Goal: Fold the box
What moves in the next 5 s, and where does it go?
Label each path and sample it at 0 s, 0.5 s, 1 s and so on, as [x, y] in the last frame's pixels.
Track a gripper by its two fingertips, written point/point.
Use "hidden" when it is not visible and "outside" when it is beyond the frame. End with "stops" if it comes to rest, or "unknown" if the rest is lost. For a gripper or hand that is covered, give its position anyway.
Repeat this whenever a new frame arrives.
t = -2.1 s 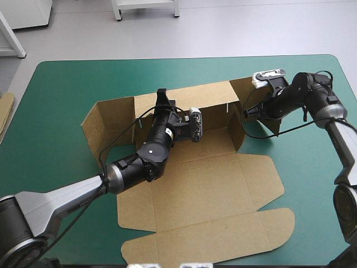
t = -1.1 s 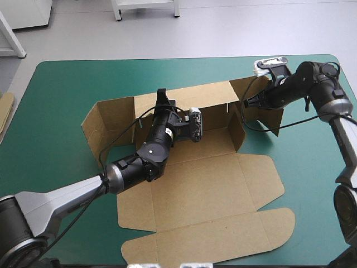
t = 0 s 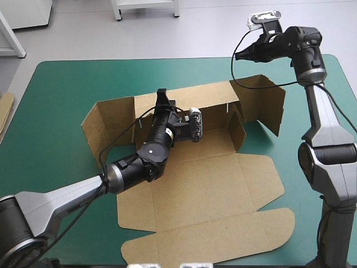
brown cardboard box: [195, 166] [195, 166] [195, 167] [195, 167] [194, 168] [193, 169] [192, 171] [191, 171] [189, 171] [188, 170] [187, 169]
right gripper: [248, 56]/[250, 59] [248, 71]/[250, 73] [250, 78]/[252, 80] [250, 80]/[252, 82] [249, 83]/[252, 85] [246, 90]/[248, 92] [240, 104]/[242, 107] [235, 121]/[236, 123] [226, 124]/[227, 127] [220, 119]/[222, 122] [218, 116]/[220, 120]

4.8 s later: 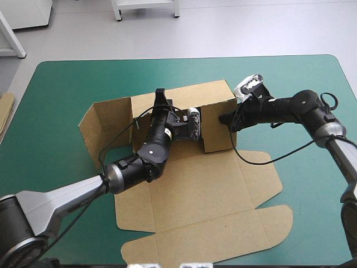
brown cardboard box: [188, 170] [185, 168] [186, 166] [187, 166] [193, 173] [200, 178] [200, 178] [207, 176] [225, 173] [224, 174] [222, 171]
left gripper: [165, 112]/[167, 127] [164, 111]/[167, 126] [164, 110]/[166, 125] [164, 109]/[167, 126] [180, 110]/[181, 129] [191, 96]/[191, 123] [95, 68]/[109, 77] [16, 96]/[24, 92] [26, 120]/[31, 121] [31, 123]/[35, 124] [33, 124]/[37, 125]
right gripper: [219, 117]/[220, 120] [218, 116]/[219, 119] [222, 109]/[225, 111] [224, 103]/[229, 104] [222, 106]/[227, 107] [220, 109]/[226, 109] [223, 108]/[228, 108] [232, 106]/[237, 106] [252, 101]/[258, 99] [243, 101]/[251, 101] [242, 103]/[252, 101]

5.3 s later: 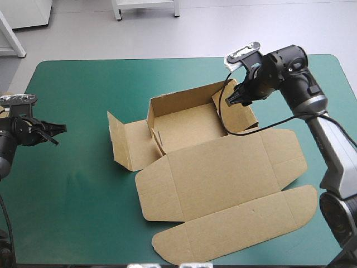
brown cardboard box: [220, 168] [220, 168] [220, 167] [217, 148] [215, 128] [215, 115] [215, 121] [225, 124] [234, 126] [234, 125] [214, 127]
left gripper: [34, 125]/[37, 126] [35, 125]/[39, 126] [37, 124]/[40, 126] [45, 123]/[48, 125] [53, 122]/[56, 124] [88, 115]/[90, 117] [125, 105]/[125, 108] [146, 87]/[147, 89] [165, 76]/[165, 79] [178, 84]/[178, 88] [162, 85]/[158, 92]
right gripper: [243, 104]/[254, 100] [239, 107]/[250, 103] [235, 109]/[246, 105] [249, 91]/[257, 89] [262, 74]/[268, 72] [275, 60]/[281, 59] [276, 62]/[281, 61] [275, 64]/[281, 63] [275, 65]/[281, 64] [272, 66]/[278, 65] [251, 69]/[256, 68]

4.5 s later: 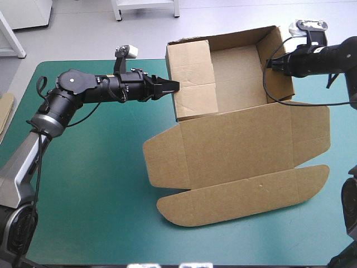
brown cardboard box: [235, 125] [215, 127] [202, 133] [192, 143] [185, 149] [183, 153] [184, 158] [184, 159] [182, 156] [180, 154] [180, 154]
left gripper: [179, 84]/[179, 88] [163, 85]/[159, 92] [154, 93]/[144, 99] [149, 105]/[136, 107] [142, 111]/[131, 111] [140, 113]/[131, 113] [144, 117]/[135, 116] [144, 118]/[136, 118] [149, 112]/[137, 110] [153, 99]/[136, 99] [138, 83]/[121, 90]
right gripper: [273, 66]/[279, 65] [252, 69]/[258, 68] [237, 74]/[243, 72] [229, 85]/[234, 83] [224, 94]/[229, 93] [224, 100]/[230, 99] [226, 107]/[232, 106] [226, 110]/[231, 109] [223, 110]/[235, 109] [221, 107]/[240, 106] [228, 96]/[248, 96]

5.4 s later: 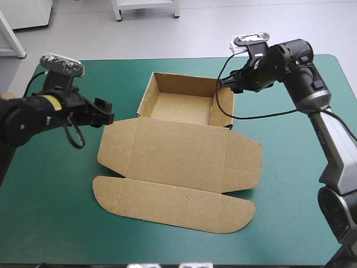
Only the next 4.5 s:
brown cardboard box: [180, 154] [180, 154] [180, 154] [204, 161] [254, 158] [303, 149] [321, 150] [321, 151] [313, 150] [311, 150]
left gripper: [110, 104]/[84, 100] [69, 180]/[37, 170] [65, 190]/[33, 179] [64, 192]/[32, 181] [64, 191]/[32, 181] [63, 191]/[31, 181] [61, 189]/[30, 179] [54, 186]/[23, 177] [29, 178]/[3, 170] [15, 188]/[0, 179]
right gripper: [235, 92]/[255, 91] [230, 94]/[249, 93] [223, 107]/[241, 106] [234, 110]/[243, 109] [287, 108]/[293, 107] [346, 106]/[352, 106] [356, 109]/[356, 109] [351, 105]/[355, 105] [326, 79]/[346, 80] [302, 79]/[329, 78]

